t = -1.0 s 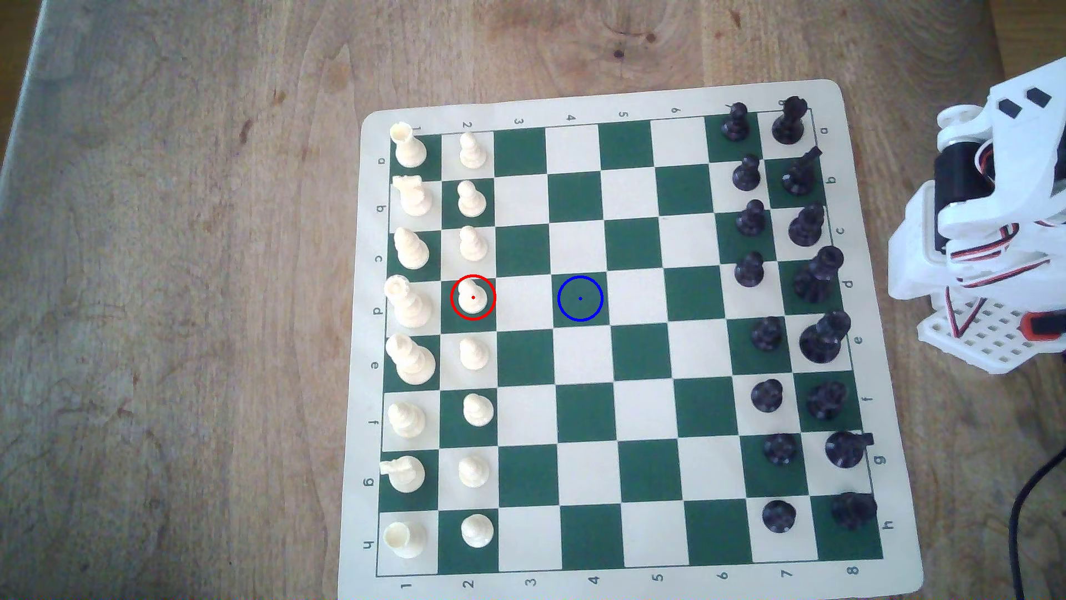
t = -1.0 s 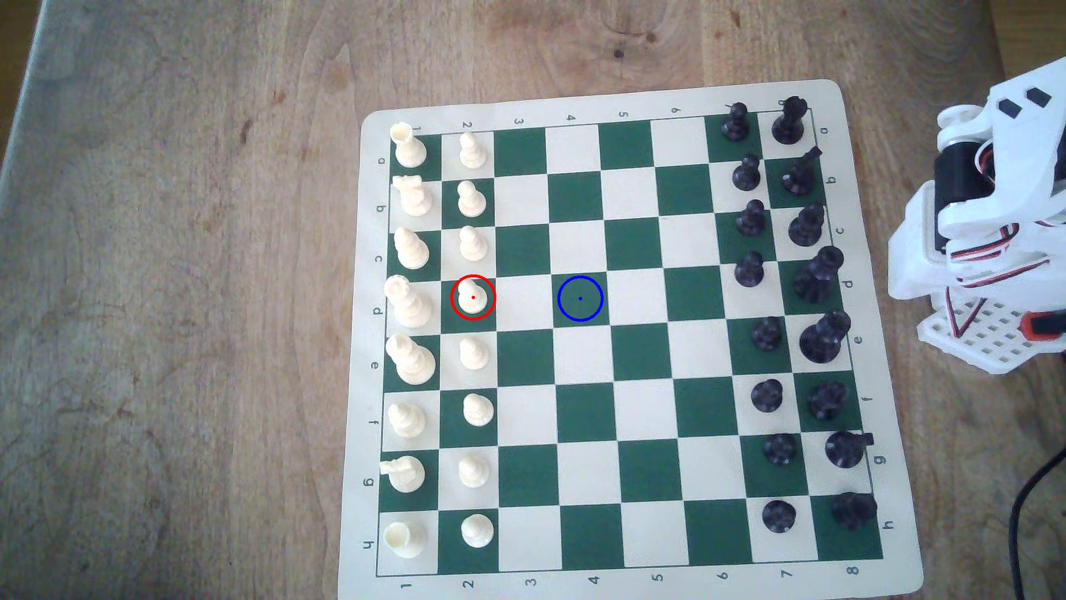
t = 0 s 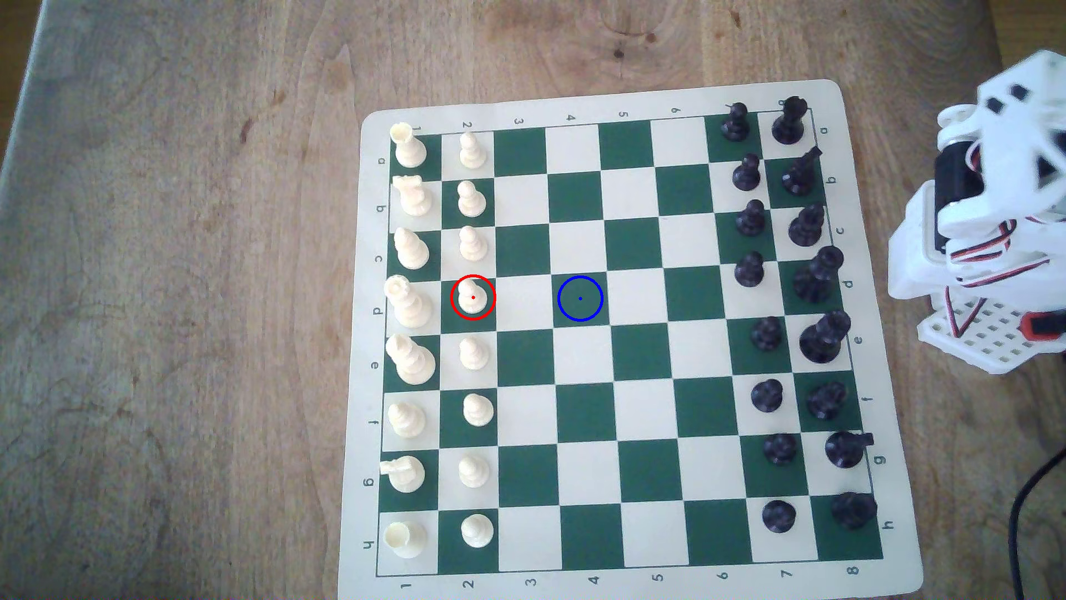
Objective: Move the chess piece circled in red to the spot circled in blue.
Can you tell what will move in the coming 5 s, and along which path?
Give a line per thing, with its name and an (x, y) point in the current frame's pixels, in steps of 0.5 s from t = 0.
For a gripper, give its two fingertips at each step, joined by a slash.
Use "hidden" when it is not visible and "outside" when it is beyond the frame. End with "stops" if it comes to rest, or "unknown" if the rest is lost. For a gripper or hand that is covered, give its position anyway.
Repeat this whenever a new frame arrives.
gripper: outside (687, 29)/(687, 29) (572, 198)/(572, 198) (508, 266)/(507, 260) (474, 293)/(474, 278) (452, 303)/(453, 280) (456, 310)/(458, 287) (459, 302)/(461, 280) (459, 305)/(460, 284) (460, 306)/(461, 295) (450, 311)/(450, 301)

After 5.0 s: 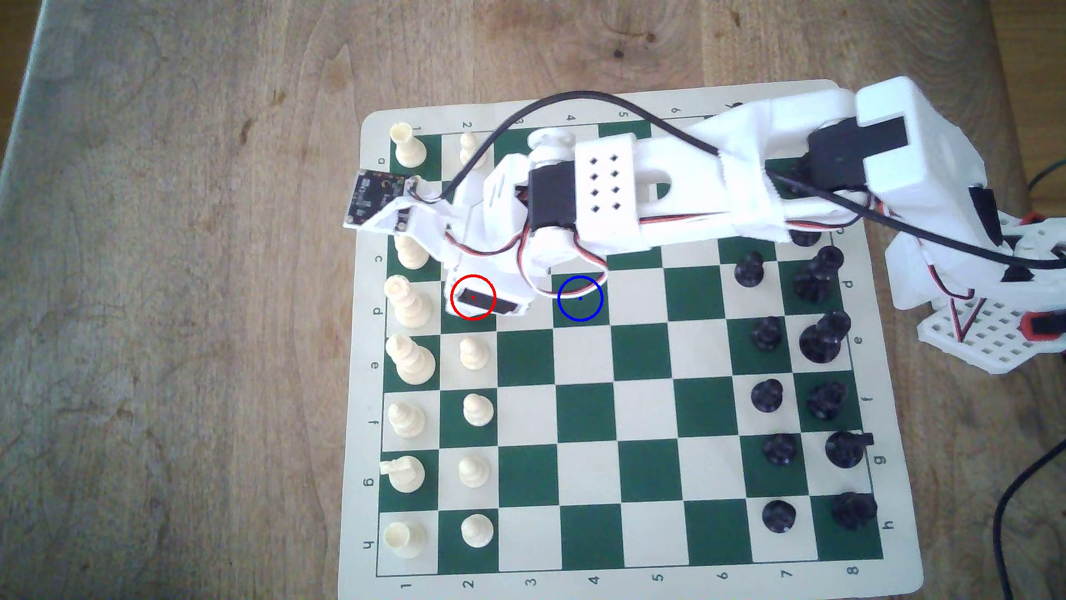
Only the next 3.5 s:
gripper: (450, 311)/(450, 301) (503, 295)/(503, 284) (567, 303)/(567, 293) (565, 315)/(565, 304) (567, 312)/(567, 301) (562, 308)/(562, 298) (562, 302)/(562, 270) (598, 287)/(596, 248)

